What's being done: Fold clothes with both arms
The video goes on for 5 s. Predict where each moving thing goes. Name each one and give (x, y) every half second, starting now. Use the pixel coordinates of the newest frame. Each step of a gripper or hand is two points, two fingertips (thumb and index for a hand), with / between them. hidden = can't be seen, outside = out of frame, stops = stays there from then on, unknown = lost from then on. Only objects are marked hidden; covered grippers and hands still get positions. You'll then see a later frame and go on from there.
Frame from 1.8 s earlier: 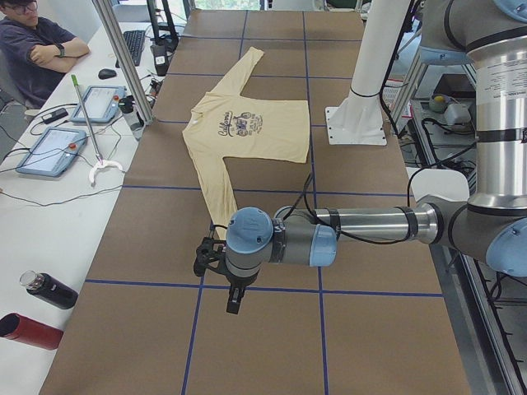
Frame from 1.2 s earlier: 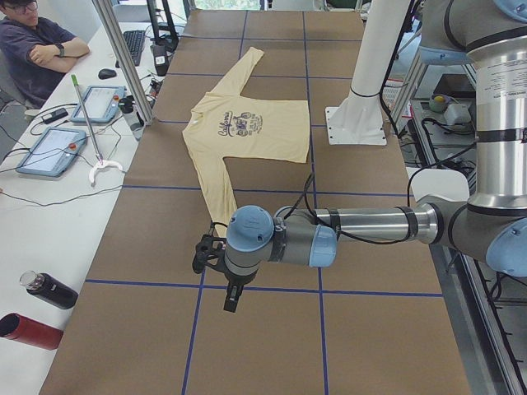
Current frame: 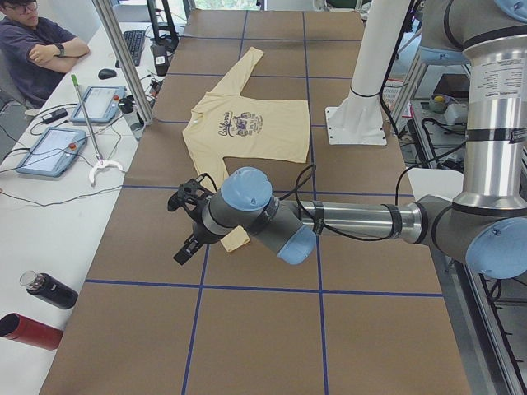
robot's right gripper: (257, 7)/outside (256, 23)/(253, 17) (256, 42)/(254, 36) (255, 48)/(254, 42) (251, 53)/(250, 47) (251, 53)/(250, 48) (252, 53)/(251, 49) (251, 52)/(251, 51) (245, 50)/(245, 50) (228, 58)/(228, 58) (219, 82)/(219, 82)

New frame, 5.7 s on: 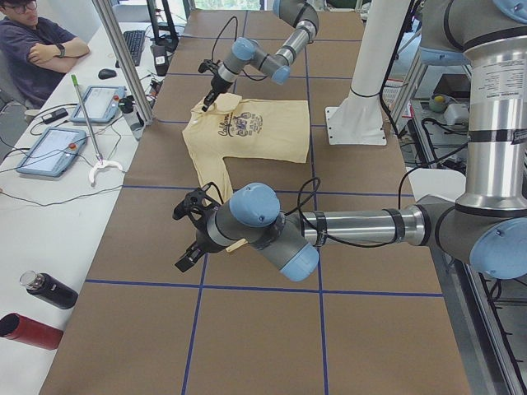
seated person's hand with wristwatch: (35, 45)/(30, 51) (35, 45)/(29, 51) (35, 44)/(29, 50) (35, 45)/(29, 51) (35, 46)/(29, 51) (35, 47)/(29, 52) (36, 49)/(29, 53) (40, 50)/(34, 56) (43, 52)/(38, 59) (45, 54)/(42, 62) (45, 55)/(41, 64)
robot's left gripper: (181, 263)/(203, 239) (181, 263)/(203, 240) (181, 264)/(203, 240) (178, 258)/(201, 236) (189, 243)/(209, 222) (203, 247)/(215, 224) (210, 256)/(218, 234) (212, 252)/(218, 238) (218, 251)/(224, 238) (223, 254)/(228, 242) (226, 252)/(231, 242)
robot's right gripper: (203, 112)/(203, 112) (208, 127)/(208, 127) (209, 133)/(213, 127) (205, 119)/(212, 107) (213, 80)/(216, 69) (229, 43)/(228, 33) (243, 25)/(241, 16) stops

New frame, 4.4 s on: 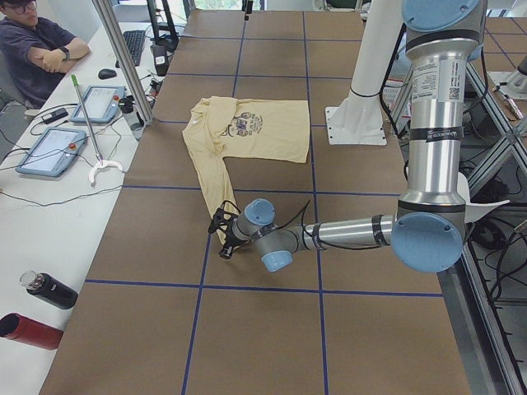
yellow long-sleeve shirt: (237, 141) (237, 141) (237, 141) (237, 140) (237, 140) (237, 139) (238, 137) (239, 134) (241, 131) stops
robot's left gripper: (222, 254)/(227, 241) (226, 253)/(230, 242) (227, 252)/(232, 242) (229, 250)/(231, 246) (232, 237)/(232, 236) (224, 201)/(224, 201) (212, 148)/(212, 148) (213, 111)/(213, 111) (207, 91)/(207, 91) (213, 87)/(213, 87) (219, 86)/(219, 86)

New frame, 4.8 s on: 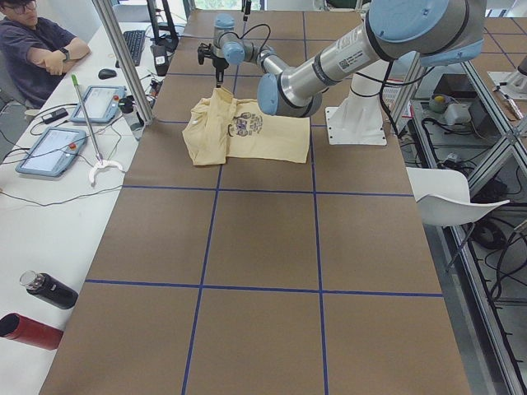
robot's left gripper: (218, 88)/(218, 88) (221, 86)/(221, 83) (223, 88)/(224, 75) (231, 106)/(236, 92) (244, 126)/(251, 111) (256, 150)/(263, 133) (282, 161)/(286, 144) (297, 161)/(299, 149) (302, 164)/(303, 154) (304, 162)/(304, 157) (304, 159)/(304, 159)
robot's right gripper: (244, 22)/(243, 14) (245, 22)/(243, 14) (244, 25)/(243, 17) (246, 36)/(246, 30) (262, 55)/(264, 49) (282, 75)/(283, 67) (288, 79)/(289, 71) (288, 80)/(289, 71) stops

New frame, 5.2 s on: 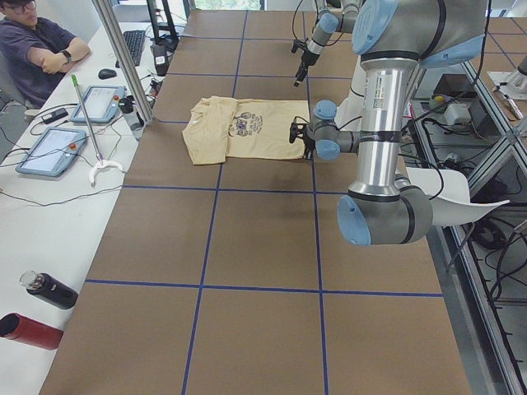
yellow long-sleeve shirt: (244, 129) (244, 129) (244, 129) (244, 129) (244, 129) (244, 129) (249, 127) (258, 125) (268, 122) (269, 122) (263, 124)
seated person's hand with wristwatch: (46, 56)/(41, 64) (46, 56)/(41, 64) (46, 56)/(41, 64) (46, 56)/(41, 64) (46, 56)/(41, 64) (46, 56)/(41, 64) (45, 54)/(40, 62) (43, 49)/(39, 58) (41, 45)/(38, 54) stops
robot's left gripper: (304, 158)/(304, 157) (304, 155)/(304, 154) (304, 154)/(304, 154) (304, 154)/(304, 153) (304, 153)/(304, 153) (304, 152)/(304, 152) (308, 141)/(308, 140) (318, 116)/(318, 116) (327, 105)/(327, 104) (311, 113)/(311, 112) (277, 119)/(277, 119)
robot's right gripper: (295, 87)/(296, 78) (303, 98)/(304, 89) (305, 102)/(305, 96) (304, 105)/(304, 100) (303, 105)/(303, 100) (303, 102)/(303, 102) (296, 93)/(296, 93) (302, 66)/(302, 66) (321, 54)/(321, 54) (301, 64)/(301, 64) (269, 65)/(269, 65)

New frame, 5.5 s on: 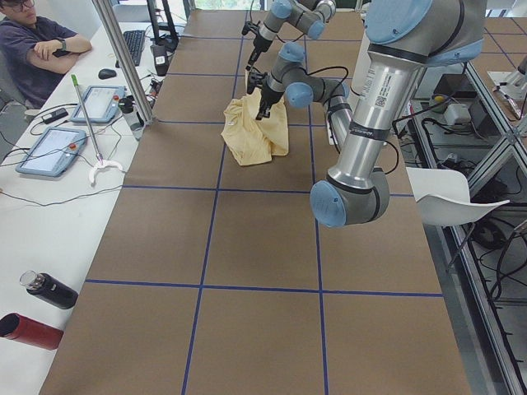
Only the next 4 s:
robot's left gripper: (259, 119)/(259, 119) (246, 131)/(246, 131) (237, 147)/(237, 146) (235, 148)/(235, 146) (234, 145)/(238, 132) (254, 153)/(258, 136) (277, 155)/(278, 140) (281, 155)/(282, 145) (281, 152)/(281, 149)
robot's right gripper: (249, 70)/(249, 70) (238, 76)/(238, 76) (230, 88)/(230, 88) (229, 91)/(229, 90) (226, 84)/(230, 77) (231, 77)/(234, 68) stops

